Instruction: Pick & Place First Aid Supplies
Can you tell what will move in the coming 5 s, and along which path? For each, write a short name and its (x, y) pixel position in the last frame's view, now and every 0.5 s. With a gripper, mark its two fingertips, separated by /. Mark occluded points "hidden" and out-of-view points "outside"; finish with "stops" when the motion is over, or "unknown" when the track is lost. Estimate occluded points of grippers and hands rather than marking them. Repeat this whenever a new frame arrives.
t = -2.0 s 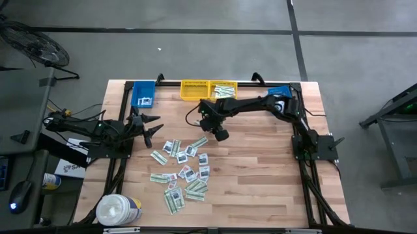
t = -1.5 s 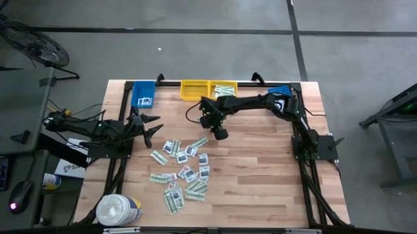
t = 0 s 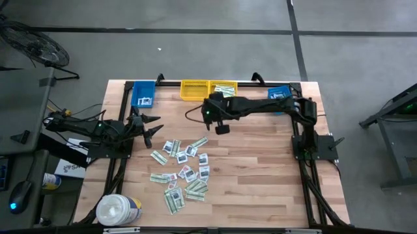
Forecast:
robot's right gripper: (214, 113)/(214, 113) (217, 93)/(217, 93) (216, 93)/(216, 93) (215, 93)/(216, 92) (214, 95)/(216, 89) (209, 119)/(210, 113) (209, 136)/(207, 131) (206, 139)/(208, 135) (207, 140)/(209, 137) (205, 141)/(209, 138) (203, 143)/(206, 142)

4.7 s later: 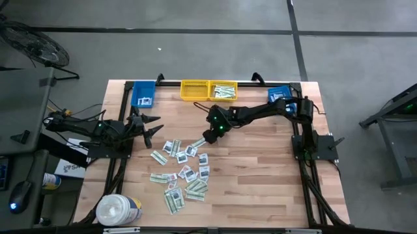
robot's right gripper: (205, 141)/(209, 139) (203, 143)/(207, 142) (205, 146)/(208, 144) (206, 147)/(208, 146) (207, 146)/(207, 146) (204, 140)/(204, 140) (201, 129)/(201, 129) (203, 131)/(203, 130) (201, 138)/(204, 133) stops

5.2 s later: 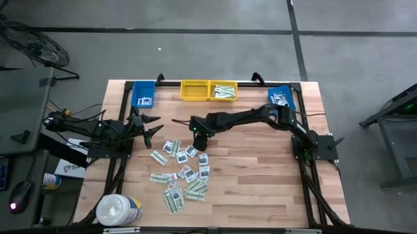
green-white bandage strip: (198, 142) hidden hidden hidden (223, 89) (224, 91) hidden (224, 93) stops
robot's right gripper: (199, 138)/(202, 132) (204, 139)/(206, 136) (205, 135)/(205, 135) (214, 103)/(214, 103) (228, 87)/(228, 87) (227, 89)/(229, 87) (221, 89)/(225, 85) (207, 123)/(207, 117) (204, 149)/(203, 143) (205, 155)/(205, 149) (203, 159)/(202, 153)

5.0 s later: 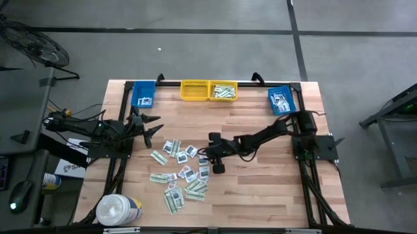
small square wipe packet: (203, 159) (204, 159) (205, 156) (207, 153) hidden (246, 131) hidden (276, 99) stops
robot's right gripper: (203, 159)/(202, 153) (206, 158)/(206, 153) (209, 158)/(209, 156) (208, 145)/(208, 145) (227, 124)/(227, 124) (268, 106)/(268, 106) (284, 100)/(284, 100) (288, 96)/(289, 96) (287, 95)/(287, 95) (284, 96)/(288, 94) (272, 90)/(278, 88)

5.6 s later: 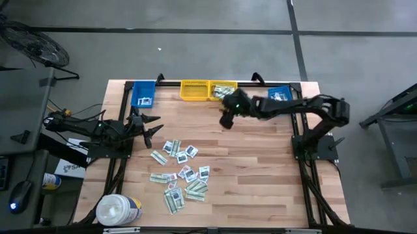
robot's right gripper: (220, 110)/(223, 105) (194, 131)/(196, 127) (180, 140)/(183, 137) (181, 142)/(183, 138) (180, 143)/(182, 140) (178, 145)/(181, 142) (177, 147)/(179, 143) (179, 146)/(181, 143) (177, 147)/(179, 143) stops

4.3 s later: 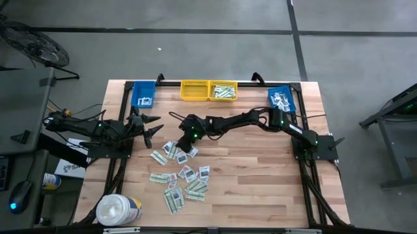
green-white bandage strip: (173, 150) (173, 150) (173, 150) (174, 147) (176, 143) (179, 136) (194, 119) (209, 103) (220, 90) stops
robot's right gripper: (176, 148)/(179, 144) (177, 146)/(180, 141) (175, 150)/(177, 146) (175, 150)/(176, 148) (177, 147)/(177, 147) (183, 133)/(183, 133) (209, 104)/(209, 104) (220, 90)/(220, 90) (225, 91)/(225, 91) (225, 91)/(229, 88) (218, 109)/(220, 104)

